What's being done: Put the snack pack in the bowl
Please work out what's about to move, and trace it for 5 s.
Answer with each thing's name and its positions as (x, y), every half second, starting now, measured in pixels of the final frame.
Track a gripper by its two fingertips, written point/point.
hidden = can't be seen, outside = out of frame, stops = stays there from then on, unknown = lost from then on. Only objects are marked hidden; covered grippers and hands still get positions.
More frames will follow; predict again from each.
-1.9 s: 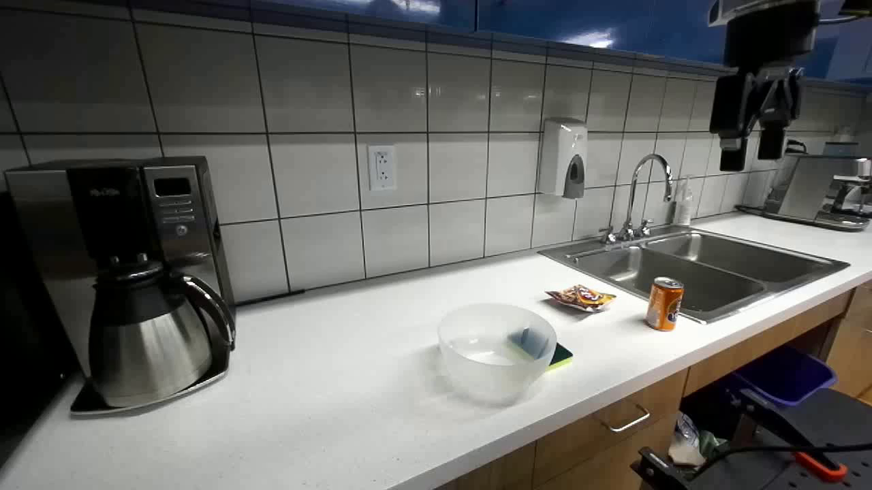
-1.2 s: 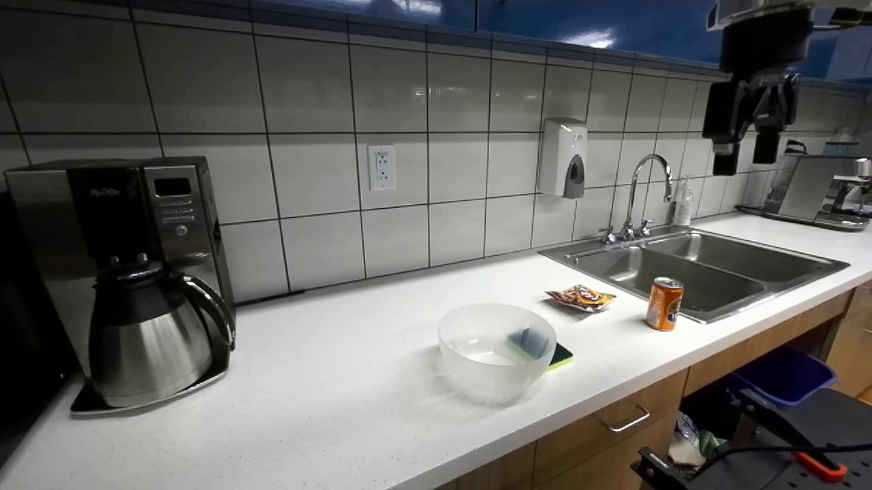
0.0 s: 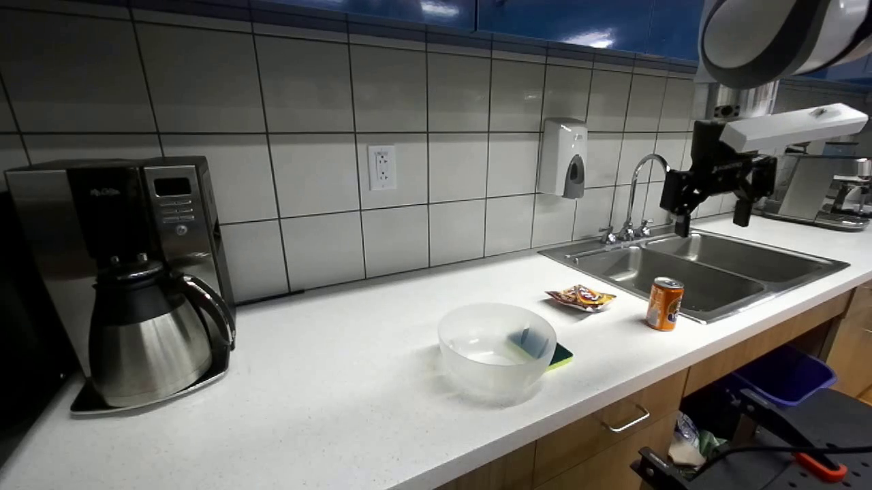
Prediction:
gripper: (736, 224)/(684, 236) (710, 246)/(659, 256) (675, 262)/(629, 271) (639, 276)/(596, 282) (618, 282)/(577, 289) (607, 288)/(569, 295) (602, 285)/(565, 291) (602, 286)/(565, 293) (593, 297)/(576, 301) (582, 300)/(582, 300) (579, 289)/(579, 289)

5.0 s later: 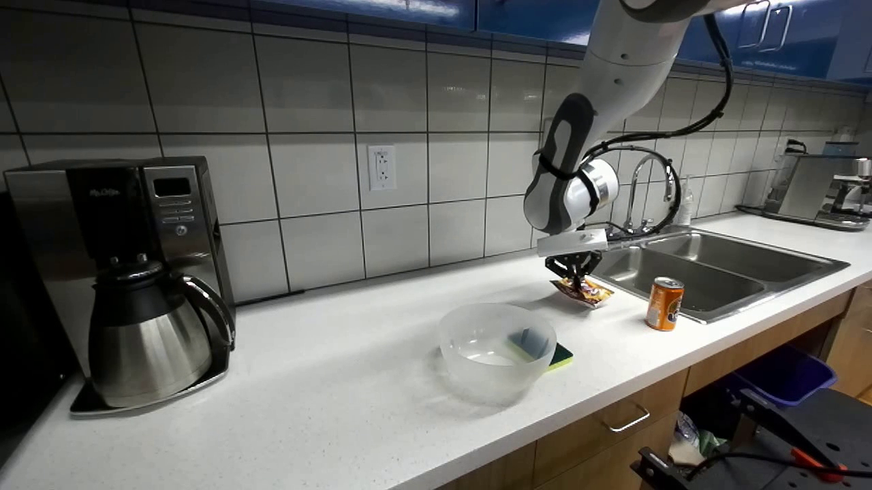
orange snack pack: (582, 291) (570, 267) (552, 248) (529, 236) (517, 248) (507, 266) (504, 287) (501, 311) (499, 353) stops
gripper: (579, 289)/(579, 289) (571, 264)/(570, 264) (549, 246)/(549, 246) (527, 232)/(527, 232) (508, 237)/(508, 237) (503, 259)/(503, 259) (501, 283)/(501, 283) (500, 300)/(500, 300) (517, 317)/(499, 319) (535, 299)/(493, 304) (552, 269)/(513, 270)

